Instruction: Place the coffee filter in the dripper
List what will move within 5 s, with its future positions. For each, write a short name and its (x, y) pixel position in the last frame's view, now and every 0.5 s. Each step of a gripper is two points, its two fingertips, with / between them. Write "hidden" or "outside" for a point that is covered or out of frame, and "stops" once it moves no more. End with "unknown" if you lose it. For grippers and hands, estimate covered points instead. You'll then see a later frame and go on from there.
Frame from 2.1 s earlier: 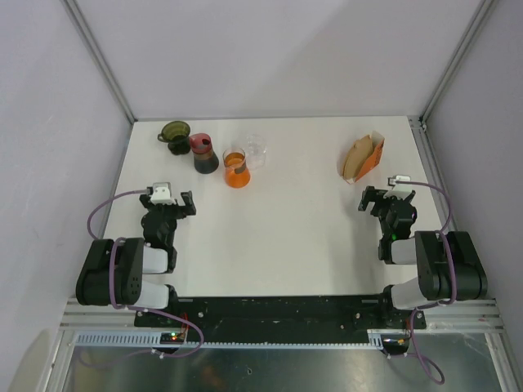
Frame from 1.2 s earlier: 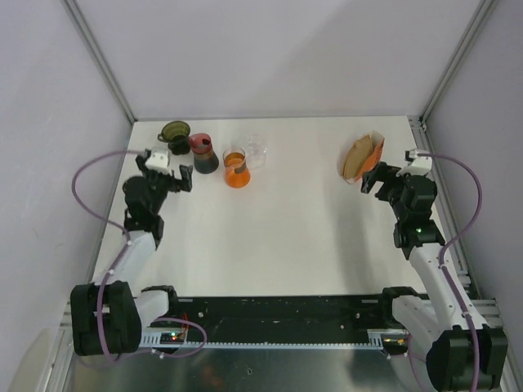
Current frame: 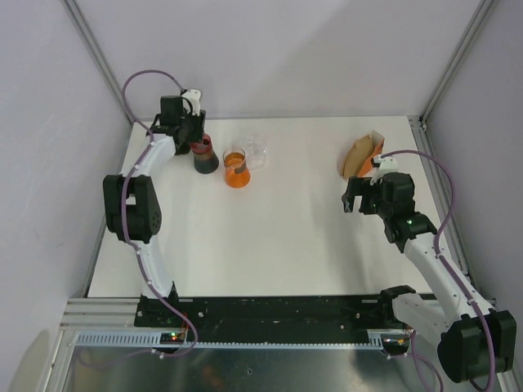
red-rimmed dark carafe: (204, 154) (203, 154) (202, 154) (202, 155) (197, 158) (196, 176) (225, 222) (240, 239) (243, 238) (242, 233) (242, 233)
robot's left gripper: (192, 132)/(203, 134) (192, 135)/(203, 137) (188, 131)/(200, 134) (183, 135)/(195, 136) (194, 142)/(194, 142) (187, 165)/(187, 165) (232, 218)/(232, 218) (244, 225)/(244, 227) (230, 186)/(239, 197) (180, 152)/(196, 158) (166, 146)/(181, 144)

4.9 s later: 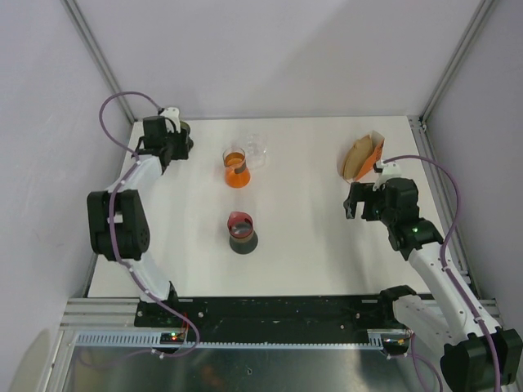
olive green dripper: (176, 137) (177, 137) (179, 137) (185, 139) (192, 161) (191, 180) (199, 185) (231, 204) (236, 210) (237, 214) (238, 217)
robot's left gripper: (170, 149)/(185, 149) (157, 142)/(172, 136) (163, 139)/(173, 132) (173, 135)/(173, 135) (181, 156)/(181, 156) (176, 174)/(176, 174) (186, 178)/(186, 178) (221, 193)/(221, 193) (225, 200)/(225, 200) (227, 203)/(227, 203) (228, 206)/(228, 206)
robot's right gripper: (345, 203)/(373, 201) (345, 204)/(373, 202) (345, 204)/(373, 202) (343, 201)/(371, 199) (339, 202)/(367, 199) (310, 204)/(336, 198) (268, 203)/(294, 189) (290, 200)/(319, 189) (292, 201)/(321, 189) stops

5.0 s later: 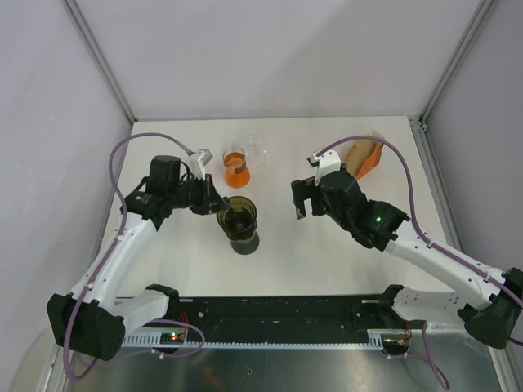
robot's left gripper: (228, 206)/(228, 206) (225, 205)/(233, 207) (201, 175)/(224, 179) (180, 175)/(201, 174) (180, 173)/(202, 173) (182, 171)/(203, 172) stops
robot's right gripper: (294, 199)/(324, 188) (295, 199)/(324, 188) (310, 185)/(341, 177) (342, 136)/(364, 136) (340, 137)/(354, 135) (341, 142)/(358, 138) (342, 157)/(365, 154) (349, 167)/(364, 167) (350, 170)/(360, 169) (348, 170)/(365, 170) (342, 169)/(351, 168)

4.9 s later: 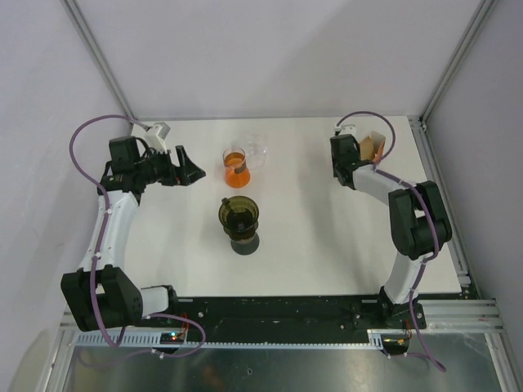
brown paper coffee filter: (360, 157) (360, 156) (360, 155) (361, 156) (363, 156) (364, 155) (363, 155) (352, 160) (307, 171) (270, 197) (257, 208)
robot's left gripper: (185, 172)/(204, 173) (186, 172)/(204, 173) (186, 172)/(204, 173) (185, 172)/(203, 173) (186, 172)/(204, 173) (186, 172)/(204, 173) (185, 172)/(203, 172) (184, 170)/(202, 172) (187, 167)/(203, 174) (229, 167)/(235, 196) (246, 200)/(244, 218)
robot's right gripper: (343, 169)/(353, 168) (344, 172)/(352, 172) (345, 172)/(350, 171) (346, 170)/(349, 170) (351, 171)/(353, 171) (353, 172)/(353, 172) (349, 177)/(349, 177) (341, 185)/(341, 185) (315, 186)/(315, 186) (293, 208)/(293, 208) (280, 224)/(280, 224)

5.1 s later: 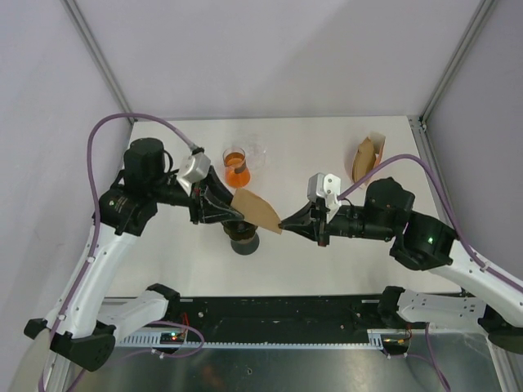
brown paper coffee filter: (256, 210) (252, 221) (238, 248) (238, 253) (238, 254) (236, 247) (243, 214) (253, 165) (231, 161) (212, 156) (214, 156)
robot's left gripper: (246, 208)/(245, 216) (242, 229)/(242, 229) (224, 247)/(224, 247) (222, 249)/(222, 249) (222, 249)/(222, 249) (222, 249)/(222, 249) (219, 216)/(218, 252) (195, 170)/(215, 192) (211, 166)/(231, 182) (201, 156)/(212, 161) (197, 154)/(204, 157)
robot's right gripper: (279, 224)/(279, 224) (277, 236)/(281, 210) (258, 250)/(261, 224) (252, 255)/(255, 233) (248, 251)/(251, 234) (243, 247)/(245, 235) (258, 218)/(258, 218) (262, 184)/(262, 184) (241, 172)/(241, 172) (232, 175)/(232, 175) (228, 174)/(228, 174)

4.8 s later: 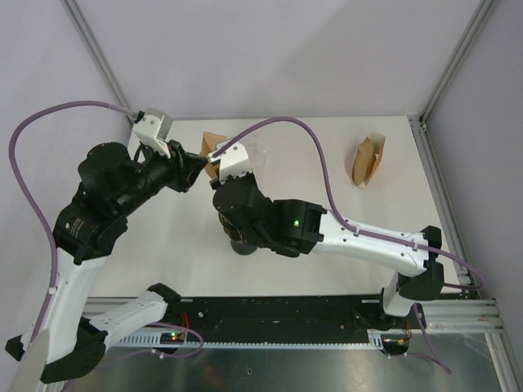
brown paper coffee filter: (215, 154) (212, 158) (224, 169) (225, 167) (225, 166) (222, 166) hidden (242, 212) (241, 208) (238, 209) (234, 206)
robot's left gripper: (199, 155)/(206, 158) (202, 156)/(202, 156) (216, 167)/(216, 167) (219, 170)/(219, 170) (219, 171)/(219, 171) (218, 171)/(218, 171) (201, 166)/(220, 181) (188, 163)/(212, 178) (195, 181)/(214, 187) (205, 187)/(222, 192) (211, 195)/(217, 197)
robot's right gripper: (230, 175)/(230, 175) (228, 177)/(228, 177) (246, 184)/(251, 182) (218, 195)/(241, 180) (215, 189)/(231, 180) (234, 169)/(234, 169) (240, 159)/(240, 159) (244, 200)/(244, 200) (245, 201)/(245, 201) (240, 203)/(240, 203) (240, 200)/(240, 200)

